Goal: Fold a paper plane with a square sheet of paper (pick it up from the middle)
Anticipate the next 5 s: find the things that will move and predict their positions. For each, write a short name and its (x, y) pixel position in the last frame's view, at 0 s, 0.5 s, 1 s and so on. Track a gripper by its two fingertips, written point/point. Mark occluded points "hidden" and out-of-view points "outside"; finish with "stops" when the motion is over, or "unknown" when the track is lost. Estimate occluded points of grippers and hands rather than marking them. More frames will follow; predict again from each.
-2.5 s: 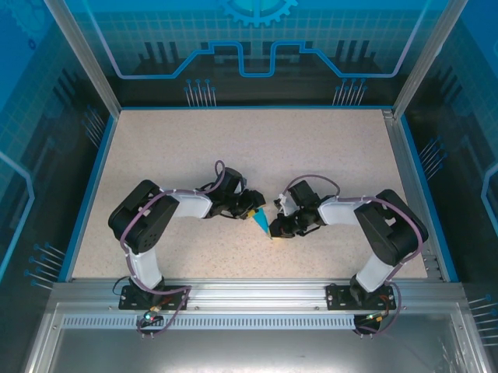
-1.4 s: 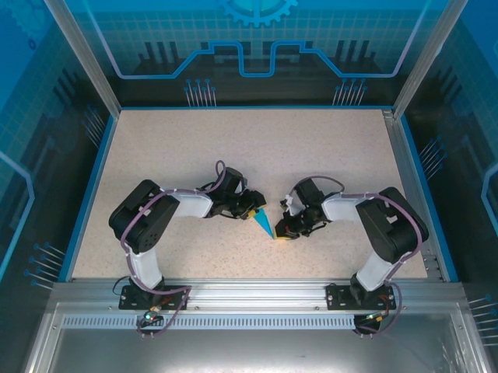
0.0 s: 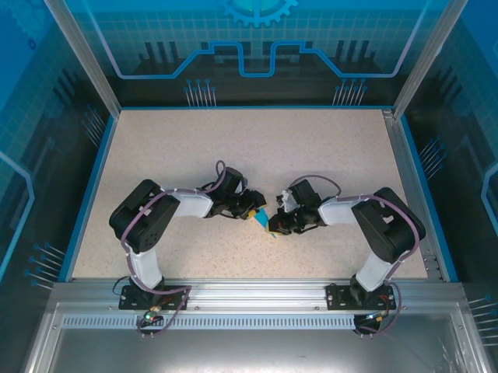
robot's left gripper: (257, 211)/(265, 205) (258, 211)/(265, 205) (258, 211)/(265, 205) (259, 210)/(266, 204) (259, 210)/(267, 203) (255, 197)/(265, 191) (254, 205)/(264, 199) (251, 203)/(261, 197) (235, 191)/(244, 184) (247, 181)/(251, 178) (256, 204)/(259, 202)
robot's right gripper: (268, 230)/(268, 230) (275, 236)/(275, 236) (275, 230)/(275, 230) (262, 218)/(263, 218) stops

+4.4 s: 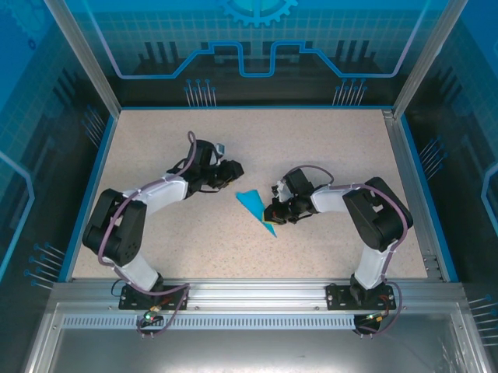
robot's left gripper: (238, 177)/(244, 173) (256, 203)/(260, 200) (256, 204)/(259, 202) (256, 204)/(259, 202) (256, 204)/(258, 202) (256, 204)/(259, 202) (256, 204)/(259, 202) (256, 204)/(259, 202) (254, 204)/(262, 199) (253, 201)/(261, 196) (250, 202)/(257, 197)
robot's right gripper: (264, 221)/(264, 221) (264, 221)/(264, 221) (254, 216)/(254, 216) (258, 223)/(258, 223) (271, 237)/(271, 237) (276, 231)/(276, 231) (263, 218)/(263, 218) stops

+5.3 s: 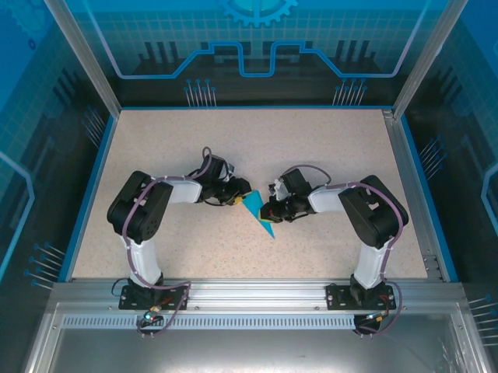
robot's left gripper: (244, 197)/(250, 192) (232, 189)/(239, 183) (234, 199)/(245, 193) (248, 207)/(263, 201) (242, 210)/(262, 204) (242, 211)/(264, 206) (241, 213)/(257, 209) (236, 217)/(248, 214) (235, 217)/(246, 214) stops
robot's right gripper: (260, 219)/(260, 219) (260, 219)/(260, 219) (263, 219)/(267, 220) (287, 213)/(297, 217) (287, 215)/(297, 220) (284, 218)/(295, 223) (279, 216)/(289, 220) (266, 216)/(276, 219) (258, 218)/(267, 220) (255, 222)/(264, 223) (254, 223)/(259, 222)

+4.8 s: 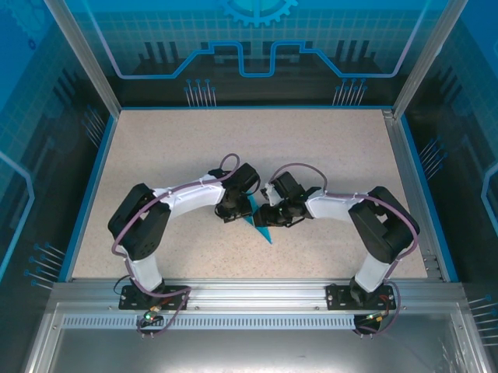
blue paper plane: (250, 213) (249, 213) (266, 192) (271, 184) (270, 183) (270, 181) stops
robot's left gripper: (233, 219)/(244, 216) (233, 217)/(244, 214) (222, 206)/(233, 201) (215, 208)/(227, 201) (213, 208)/(225, 202) (213, 207)/(225, 201) (213, 207)/(225, 201) (212, 207)/(225, 200) (183, 198)/(207, 186) (147, 191)/(175, 182) (151, 187)/(178, 181)
robot's right gripper: (255, 223)/(262, 223) (255, 223)/(257, 222) (271, 199)/(271, 199) (273, 193)/(274, 193) (271, 194)/(275, 193) (267, 190)/(276, 190) (267, 189)/(278, 189) (267, 177)/(282, 177) (323, 159)/(348, 163) (332, 183)/(355, 183) (322, 181)/(343, 177)

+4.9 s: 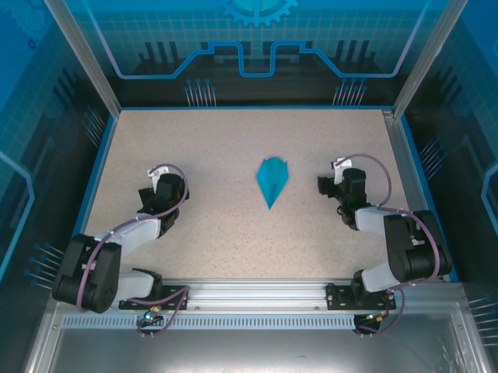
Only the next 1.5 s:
robot's left gripper: (149, 189)/(176, 182) (152, 178)/(178, 173) (156, 178)/(182, 175) (156, 178)/(182, 175)

